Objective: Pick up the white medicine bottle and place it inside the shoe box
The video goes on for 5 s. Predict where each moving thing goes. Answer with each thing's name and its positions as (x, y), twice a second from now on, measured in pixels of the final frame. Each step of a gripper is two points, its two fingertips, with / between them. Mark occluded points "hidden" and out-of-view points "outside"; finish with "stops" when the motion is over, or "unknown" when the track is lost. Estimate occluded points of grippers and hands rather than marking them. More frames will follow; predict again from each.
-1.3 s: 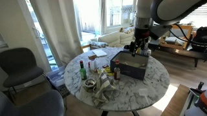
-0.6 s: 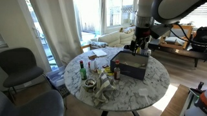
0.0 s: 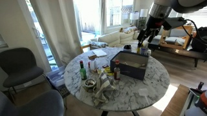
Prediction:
gripper: (148, 42)/(139, 46) (151, 36)/(141, 37) (163, 30)/(157, 26) (171, 33)/(164, 28) (171, 30)/(163, 25) (170, 29)/(161, 25) (170, 31)/(161, 28) (167, 32)/(159, 26) (164, 41)/(158, 36) (162, 41)/(156, 36) (154, 46)/(150, 42)

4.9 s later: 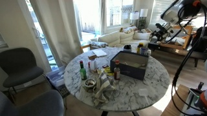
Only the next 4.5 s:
white medicine bottle: (148, 54) (148, 54) (148, 54) (148, 54) (149, 54) (151, 54) (153, 52) (145, 50) (140, 54) (135, 59)
gripper: (155, 43)/(151, 39) (156, 50)/(153, 46) (155, 50)/(151, 47) (152, 51)/(149, 48) (150, 52)/(148, 51) (154, 52)/(152, 51) (157, 50)/(154, 49) (147, 44)/(143, 43) (142, 42)/(137, 40) (140, 43)/(135, 40)

